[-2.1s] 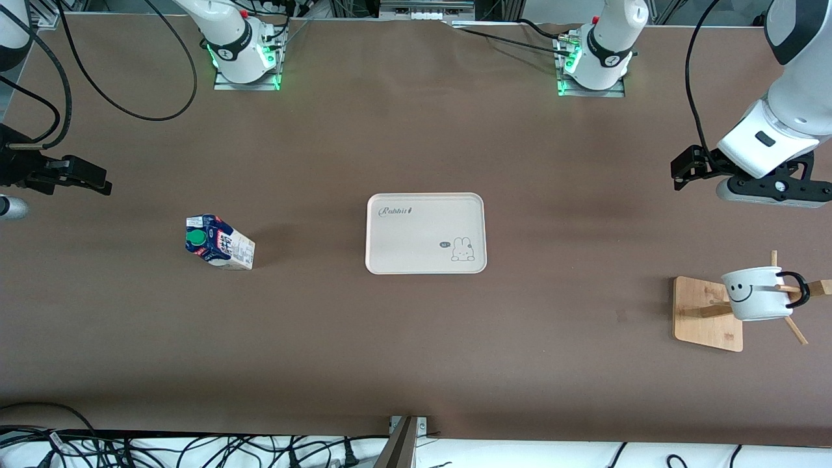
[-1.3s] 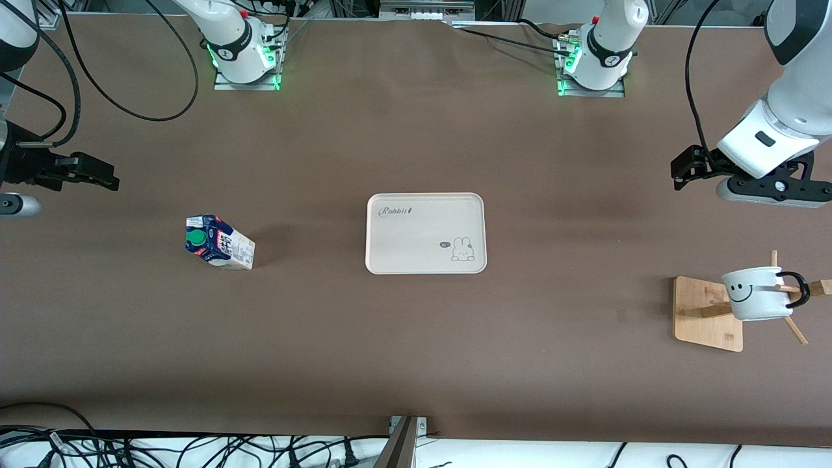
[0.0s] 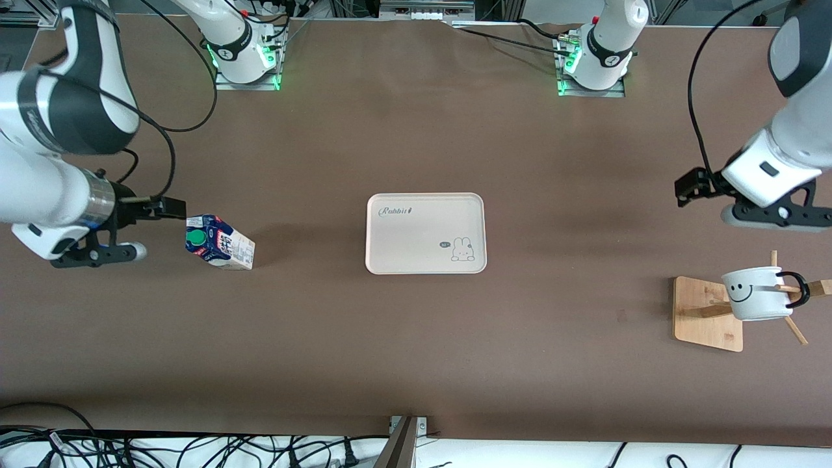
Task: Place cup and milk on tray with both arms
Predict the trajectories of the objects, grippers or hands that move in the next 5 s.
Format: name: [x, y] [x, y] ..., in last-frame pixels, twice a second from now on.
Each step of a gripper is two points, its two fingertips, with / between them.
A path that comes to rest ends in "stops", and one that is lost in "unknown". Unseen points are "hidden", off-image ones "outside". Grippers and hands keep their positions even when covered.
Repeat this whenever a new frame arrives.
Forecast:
white smiley mug: [759, 292] [759, 292] [759, 292] [759, 292] [759, 292] [759, 292] [759, 292] [761, 297] [763, 300] [752, 298] [736, 295]
robot's left gripper: [680, 202]/[734, 206] [697, 229]/[750, 230] [741, 255]/[788, 243] [725, 260]/[759, 246] [735, 270]/[762, 254] [734, 287]/[759, 271] [727, 296]/[748, 282] [731, 296]/[743, 288] [734, 296]/[737, 294] [730, 295]/[733, 294] [715, 292]/[718, 290]
robot's right gripper: [135, 218]/[181, 214] [158, 234]/[200, 231] [177, 240]/[217, 236] [185, 240]/[223, 236] [180, 242]/[218, 236] [178, 241]/[216, 234] [172, 236]/[209, 231] [175, 235]/[211, 230] [189, 235]/[224, 228] [203, 232]/[215, 230] [201, 230]/[210, 229]

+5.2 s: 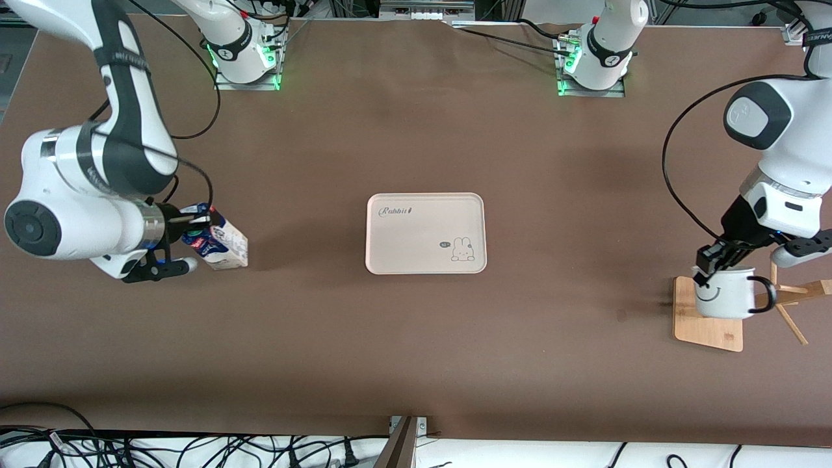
blue and white milk carton: [216, 238] [262, 230] [308, 223] [358, 221] [389, 227] [395, 228] [393, 223] [391, 216] stops
white smiley mug: [728, 294] [703, 260] [678, 227] [671, 197] [676, 186] [677, 186] [678, 187] [677, 190] [655, 190] [604, 189] [554, 189]
robot's left gripper: [699, 284]/[702, 283] [677, 250]/[681, 249] [658, 212]/[662, 211] [653, 181]/[657, 181] [665, 174]/[669, 174] [664, 173]/[668, 172] [665, 176]/[669, 176] [664, 178]/[668, 177] [660, 177]/[664, 177] [610, 172]/[614, 171] [537, 182]/[540, 181]
robot's right gripper: [201, 223]/[211, 222] [271, 212]/[274, 211] [310, 203]/[314, 203] [367, 195]/[370, 195] [394, 206]/[397, 207] [402, 212]/[405, 212] [396, 202]/[399, 202] [382, 207]/[401, 208] [372, 207]/[409, 207] [335, 180]/[378, 177] [229, 176]/[278, 179]

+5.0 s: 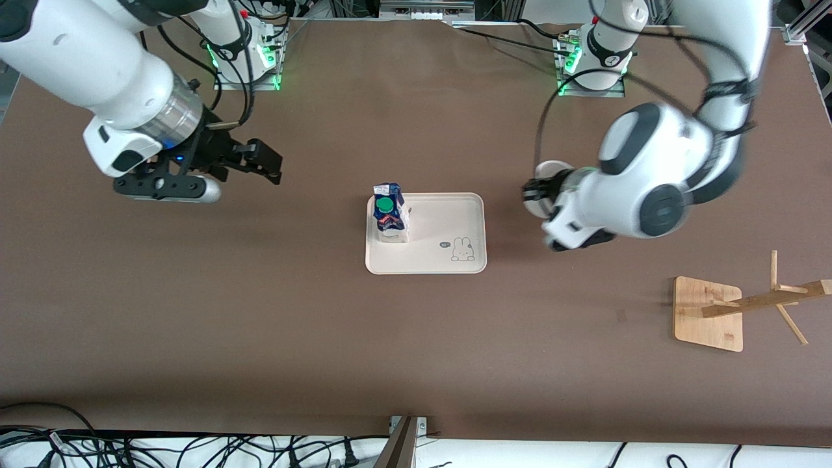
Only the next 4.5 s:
white smiley mug: [551, 189] [493, 206] [458, 214] stops
robot's left gripper: [532, 183]/[536, 182] [451, 211]/[455, 210] [441, 214]/[444, 213] [438, 212]/[444, 209] [429, 223]/[458, 211] [471, 226]/[509, 214] [545, 207]/[593, 204] [642, 177]/[695, 185] [681, 176]/[735, 181] [671, 158]/[725, 164]
robot's right gripper: [227, 177]/[276, 180] [190, 203]/[240, 204] [104, 222]/[154, 223] [70, 209]/[124, 212] [58, 200]/[107, 205] [55, 211]/[108, 212] [40, 193]/[97, 192] [35, 189]/[90, 190] [22, 187]/[76, 190] [24, 188]/[78, 190]

